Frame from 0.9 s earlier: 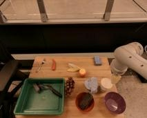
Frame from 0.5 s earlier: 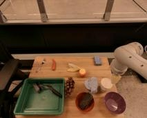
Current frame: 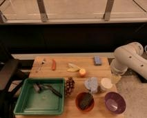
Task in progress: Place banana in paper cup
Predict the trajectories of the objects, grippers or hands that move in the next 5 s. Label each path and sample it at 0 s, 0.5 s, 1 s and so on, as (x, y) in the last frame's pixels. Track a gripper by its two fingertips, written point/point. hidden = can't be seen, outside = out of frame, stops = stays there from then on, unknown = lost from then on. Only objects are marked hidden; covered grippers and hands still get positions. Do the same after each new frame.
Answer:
robot's right gripper: (113, 84)/(109, 70) (113, 84)/(109, 70) (113, 84)/(109, 70) (110, 78)/(108, 65) (99, 72)/(98, 61) (90, 72)/(88, 62) (90, 73)/(88, 62) (82, 68)/(80, 57) (73, 67)/(72, 57) (72, 67)/(72, 58) (71, 69)/(71, 60)

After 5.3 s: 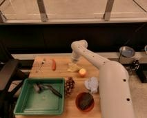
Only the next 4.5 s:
yellow banana peel: (74, 68) (75, 67) (77, 65) (81, 57) (92, 57) (98, 64) (103, 71) (105, 78) (107, 82) (108, 84)
robot's right gripper: (72, 70)/(72, 62) (72, 70)/(72, 65) (74, 64)/(74, 63) (77, 56)/(77, 56) (89, 56)/(89, 55) (97, 64)/(97, 63) (100, 71)/(100, 71) (102, 77)/(102, 76) (102, 84)/(104, 77) (102, 87)/(105, 76)

